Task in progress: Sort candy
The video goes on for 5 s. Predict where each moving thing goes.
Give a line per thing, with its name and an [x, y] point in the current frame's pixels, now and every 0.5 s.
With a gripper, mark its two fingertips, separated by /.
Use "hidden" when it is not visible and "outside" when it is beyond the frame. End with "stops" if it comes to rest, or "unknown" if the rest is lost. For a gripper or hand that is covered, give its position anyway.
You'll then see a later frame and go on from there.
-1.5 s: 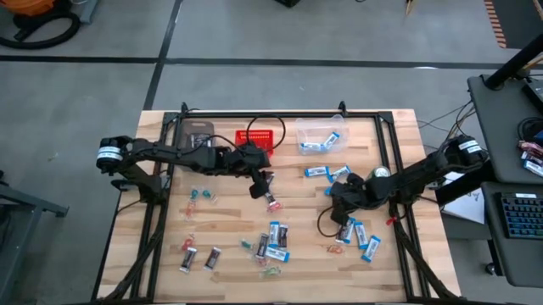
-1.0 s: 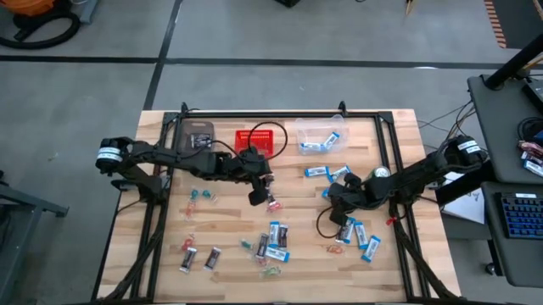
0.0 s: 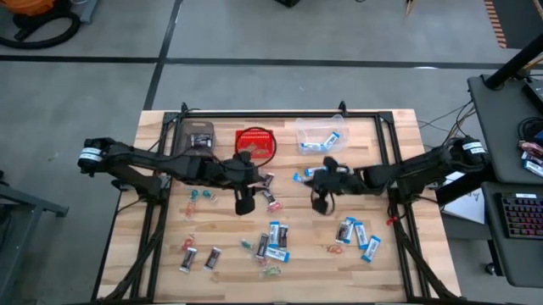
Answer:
blue and white candy bar: [303, 180] hidden hidden hidden hidden [320, 136] stops
robot's left gripper: [265, 182]/[266, 189] [258, 176]/[259, 183] [250, 180]/[251, 186] [221, 195]/[224, 199] [196, 218]/[200, 223] [188, 237]/[193, 241] [184, 237]/[192, 244] [187, 239]/[195, 246] [188, 240]/[193, 246] [200, 237]/[200, 237] [247, 182]/[247, 182]
robot's right gripper: [304, 181]/[304, 181] [320, 127]/[320, 127] [315, 131]/[321, 127] [298, 151]/[302, 145] [295, 158]/[298, 152] [302, 170]/[305, 164] [307, 180]/[309, 175] [321, 199]/[323, 193] [320, 201]/[322, 195] [320, 200]/[322, 194] [316, 198]/[317, 191]

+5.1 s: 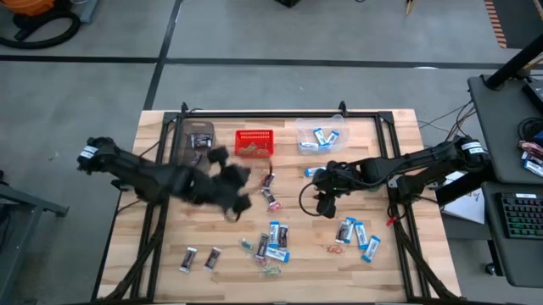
dark brown candy bar: [262, 246] [262, 246] [262, 246] [262, 246] [262, 246] [262, 246] [262, 246] [262, 246] [262, 246] [259, 239] [257, 233]
blue and white candy bar: [277, 254] [277, 254] [277, 254] [277, 254] [277, 254] [277, 254] [277, 254] [277, 254] [275, 253] [270, 245] [268, 241]
robot's left gripper: [251, 168]/[251, 168] [255, 133]/[255, 133] [253, 135]/[255, 138] [255, 141]/[257, 144] [258, 172]/[260, 175] [250, 207]/[250, 211] [234, 229]/[235, 233] [226, 221]/[228, 225] [224, 222]/[225, 226] [226, 219]/[228, 223] [232, 217]/[233, 221]
robot's right gripper: [313, 197]/[315, 190] [309, 189]/[311, 182] [307, 186]/[309, 180] [301, 186]/[304, 180] [300, 196]/[302, 189] [301, 214]/[302, 207] [286, 225]/[285, 218] [271, 244]/[267, 235] [266, 249]/[260, 235] [263, 237]/[260, 228] [262, 231]/[262, 231]

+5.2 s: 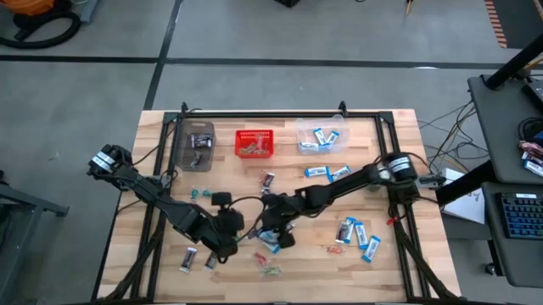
dark brown candy bar: [257, 231] [270, 222] [272, 223] [273, 227] [273, 223] hidden hidden hidden hidden [202, 153] [202, 153]
robot's left gripper: [242, 219]/[242, 224] [259, 226]/[259, 230] [264, 213]/[264, 221] [275, 227]/[272, 241] [273, 223]/[273, 225] [231, 161]/[231, 161] [194, 148]/[195, 149] [191, 144]/[196, 149] [219, 160]/[224, 166] [237, 176]/[239, 185] [241, 175]/[243, 184]
robot's right gripper: [262, 229]/[262, 229] [276, 219]/[276, 219] [278, 221]/[278, 221] [278, 223]/[277, 223] [277, 223]/[276, 221] [276, 194]/[279, 185] [278, 198]/[280, 189] [280, 199]/[283, 190] [305, 190]/[312, 183] [317, 182]/[318, 172] [318, 174]/[319, 166]

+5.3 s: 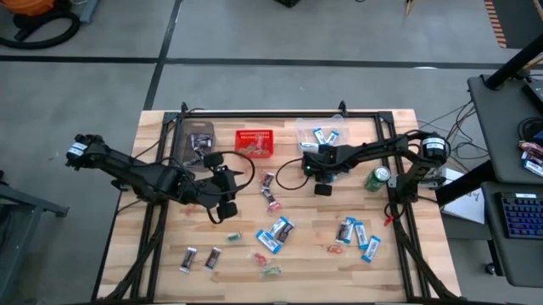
robot's left gripper: [243, 174]/[246, 184] [250, 179]/[253, 188] [258, 195]/[261, 204] [258, 198]/[261, 207] [257, 198]/[259, 207] [260, 203]/[261, 212] [269, 195]/[267, 202] [269, 193]/[266, 202] [270, 196]/[267, 201] [263, 193]/[263, 193] [203, 138]/[204, 139]
robot's right gripper: [318, 175]/[318, 171] [314, 180]/[314, 179] [294, 165]/[294, 165] [317, 128]/[317, 128] [315, 130]/[319, 125] [308, 155]/[311, 150] [309, 187]/[310, 181] [309, 191]/[310, 185] [309, 191]/[309, 185] [309, 203]/[309, 198] [304, 204]/[304, 200]

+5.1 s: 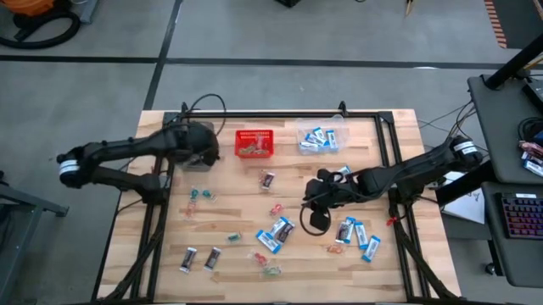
red wrapped candy: [262, 176] [262, 176] [262, 176] [262, 176] [262, 176] [262, 176] [262, 177] [261, 177] [258, 170] [252, 146] [253, 143]
robot's left gripper: [198, 139]/[198, 140] [188, 144]/[193, 147] [216, 151]/[224, 158] [245, 192]/[247, 203] [244, 179]/[249, 189] [258, 176]/[263, 185] [258, 172]/[265, 179] [260, 176]/[264, 181] [264, 178]/[264, 179] [251, 143]/[252, 143] [250, 139]/[254, 143]
robot's right gripper: [303, 205]/[304, 201] [302, 206]/[303, 202] [313, 201]/[315, 198] [321, 204]/[324, 201] [316, 200]/[318, 196] [315, 196]/[317, 192] [314, 196]/[317, 192] [314, 195]/[316, 191] [313, 195]/[315, 191] [312, 191]/[314, 187] [312, 190]/[314, 186]

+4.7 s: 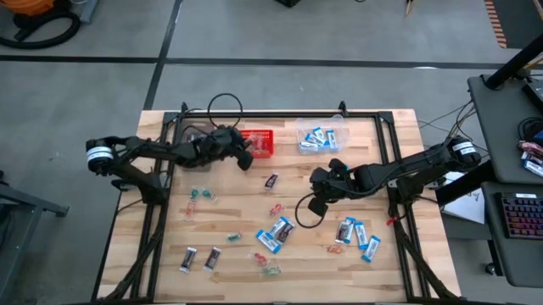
dark brown candy bar: [342, 232] [342, 232] [342, 232] hidden hidden hidden [331, 225] [296, 212] [277, 213] stops
robot's left gripper: [251, 142]/[252, 143] [248, 141]/[253, 147] [262, 169]/[265, 178] [271, 188]/[273, 197] [271, 188]/[273, 198] [272, 184]/[274, 193] [273, 184]/[275, 193] [278, 200]/[277, 210] [278, 214]/[275, 225] [281, 207]/[279, 215] [279, 211]/[279, 212]
robot's right gripper: [312, 188]/[314, 184] [313, 200]/[314, 196] [333, 224]/[335, 221] [347, 229]/[351, 226] [339, 236]/[348, 229] [336, 232]/[341, 228] [336, 231]/[337, 230] [290, 215]/[290, 213] [279, 213]/[279, 212] stops

